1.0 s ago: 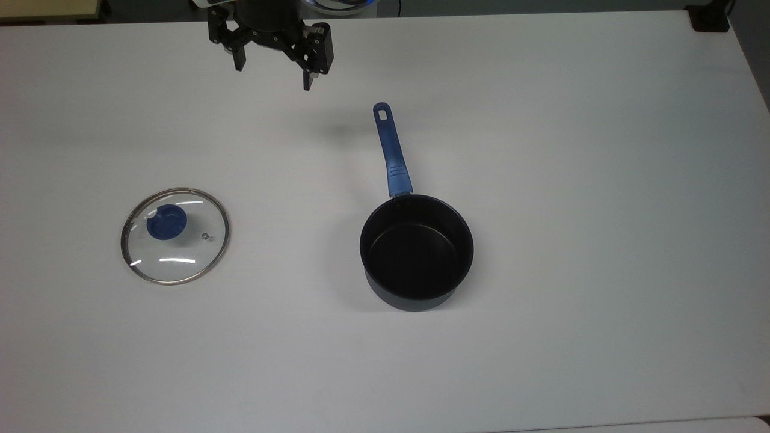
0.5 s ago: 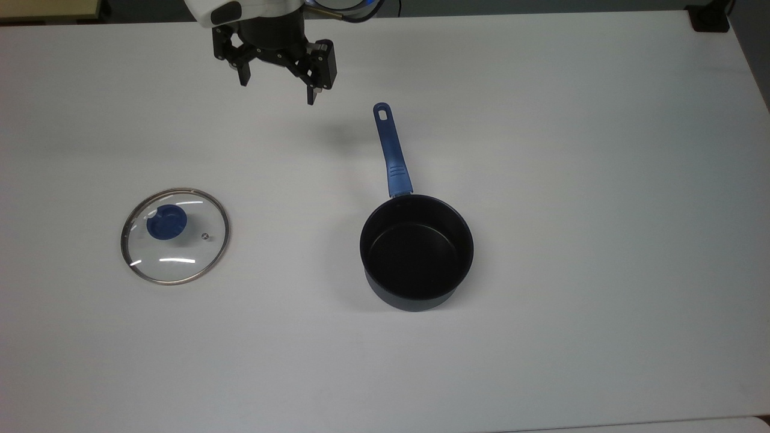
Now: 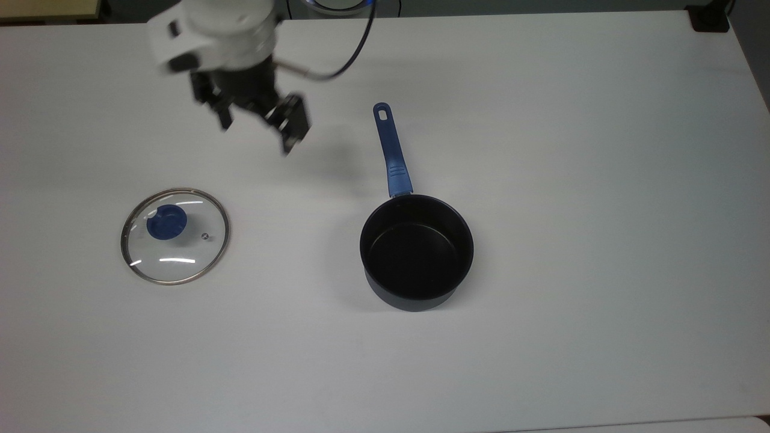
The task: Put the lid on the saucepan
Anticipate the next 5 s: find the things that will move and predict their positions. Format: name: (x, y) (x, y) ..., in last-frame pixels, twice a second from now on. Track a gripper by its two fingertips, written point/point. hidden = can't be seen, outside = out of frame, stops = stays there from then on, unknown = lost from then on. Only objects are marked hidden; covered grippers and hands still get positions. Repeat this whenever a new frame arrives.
glass lid with blue knob: (174, 235) (174, 235) (174, 235) (174, 235) (176, 235) (169, 221) (209, 208) (325, 223) (394, 235) (417, 242) (421, 245)
gripper: (230, 125)/(286, 146) (163, 194)/(203, 224) (143, 211)/(178, 241) (148, 214)/(182, 241) (157, 221)/(184, 241) (153, 211)/(179, 228) (171, 193)/(203, 211) (306, 213)/(344, 223) (385, 225)/(422, 233) (401, 231)/(439, 238) (406, 238)/(445, 245)

